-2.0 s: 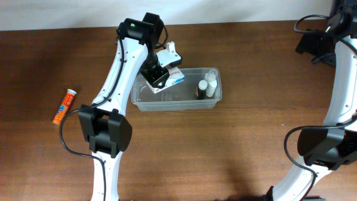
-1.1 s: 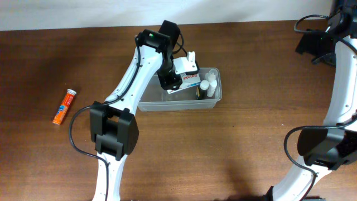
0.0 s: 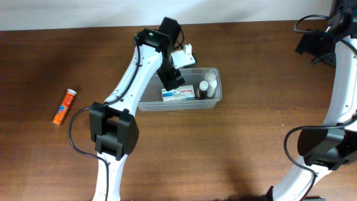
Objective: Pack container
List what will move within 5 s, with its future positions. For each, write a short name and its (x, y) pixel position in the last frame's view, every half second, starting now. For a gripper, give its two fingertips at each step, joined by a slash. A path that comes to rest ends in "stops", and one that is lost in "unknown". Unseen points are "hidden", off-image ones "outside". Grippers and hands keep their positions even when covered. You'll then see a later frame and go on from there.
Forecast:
orange tablet tube: (64, 107) (64, 107) (64, 107) (64, 107) (64, 107) (64, 107) (66, 107) (73, 106) (79, 100) (117, 75) (154, 59)
robot's left gripper: (165, 65)/(176, 86) (95, 60)/(123, 67) (69, 89)/(96, 86) (58, 96)/(85, 91) (51, 105)/(78, 99) (55, 102)/(81, 99) (64, 107)/(82, 106) (72, 105)/(78, 105) (79, 99)/(84, 99) (100, 59)/(106, 60) (157, 54)/(162, 58)

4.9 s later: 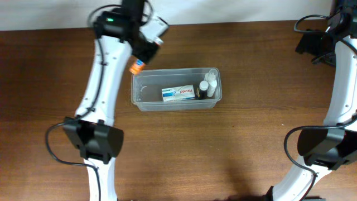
orange tablet tube: (147, 56) (163, 69) (171, 77) (178, 80) (179, 79) stops
clear plastic container: (176, 89) (176, 89) (176, 89) (176, 87) (176, 84) stops
robot's left gripper: (148, 51)/(153, 55) (169, 63)/(172, 68) (174, 73)/(177, 77) (181, 77)/(184, 83) (178, 70)/(183, 85) (175, 62)/(183, 77) (157, 43)/(172, 57) (149, 39)/(166, 50) (150, 47)/(167, 55) (150, 54)/(166, 61) (150, 57)/(167, 64)

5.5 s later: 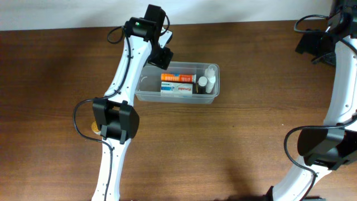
small gold-lidded jar: (99, 128) (99, 128) (99, 128) (99, 128) (99, 128) (99, 128) (99, 128) (99, 128) (99, 128) (100, 127) (106, 103)
robot's left gripper: (150, 59)/(167, 66) (147, 60)/(168, 68) (134, 41)/(161, 50) (104, 75)/(136, 83) (70, 120)/(101, 114) (77, 125)/(103, 116) (87, 128)/(111, 120) (86, 128)/(109, 122) (93, 130)/(110, 127) (97, 130)/(106, 128) (99, 118)/(108, 116)

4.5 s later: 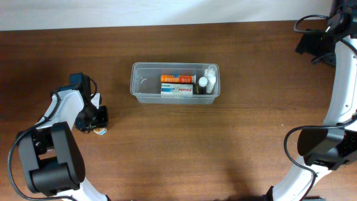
small gold-lidded jar: (100, 128) (106, 105) (110, 88) hidden (150, 85) (150, 90) stops
robot's left gripper: (97, 130)/(106, 128) (99, 121)/(108, 119) (114, 73)/(124, 74) (143, 69)/(152, 72) (148, 82)/(156, 85) (148, 87)/(158, 90) (146, 85)/(159, 89) (141, 66)/(158, 71) (114, 65)/(146, 74) (68, 107)/(110, 112) (94, 131)/(124, 123)

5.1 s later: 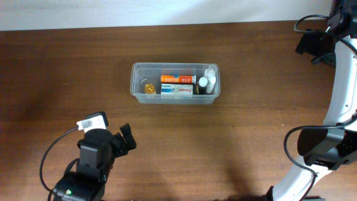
robot's left gripper: (98, 135)/(127, 126) (94, 125)/(124, 119) (106, 115)/(134, 121) (109, 124)/(137, 132) (103, 127)/(132, 133) (100, 126)/(130, 131) stops
robot's right gripper: (303, 52)/(334, 64) (303, 52)/(334, 64) (303, 52)/(334, 64) (303, 52)/(334, 64) (303, 52)/(334, 64) (303, 52)/(334, 64) (303, 52)/(334, 64) (303, 51)/(333, 64) (275, 40)/(314, 48) (282, 44)/(323, 51) (282, 89)/(316, 94)

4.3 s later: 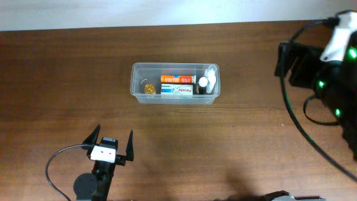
robot's right gripper: (280, 44)/(322, 51) (284, 70)/(320, 76) (272, 108)/(303, 112) (262, 113)/(291, 114) (258, 115)/(286, 117) (254, 120)/(281, 122) stops

